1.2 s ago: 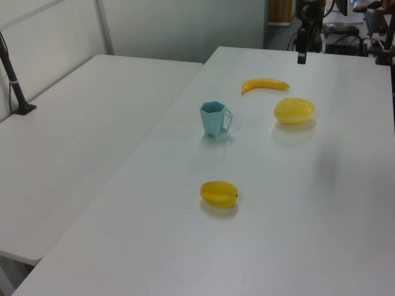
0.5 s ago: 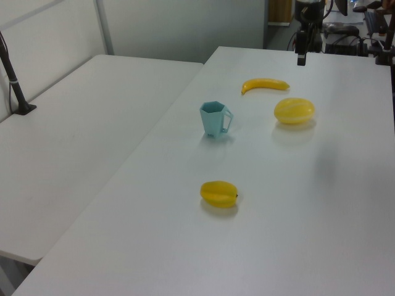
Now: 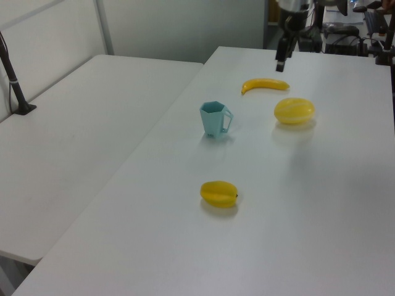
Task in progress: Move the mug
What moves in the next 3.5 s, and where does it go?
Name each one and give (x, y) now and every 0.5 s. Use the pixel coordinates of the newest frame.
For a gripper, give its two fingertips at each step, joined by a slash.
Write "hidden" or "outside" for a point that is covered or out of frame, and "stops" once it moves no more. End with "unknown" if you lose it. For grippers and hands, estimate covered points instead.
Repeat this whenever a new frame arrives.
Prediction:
light blue hexagonal mug: (215, 118) (215, 118) (215, 118) (214, 116) (212, 111) (258, 111) (274, 124) (283, 129)
gripper: (287, 58)/(279, 71) (251, 92)/(245, 106) (236, 115)/(229, 128) (228, 123)/(225, 128) (227, 116)/(225, 119) (274, 112)/(272, 116) (292, 126)/(290, 130) (306, 127)/(302, 138)

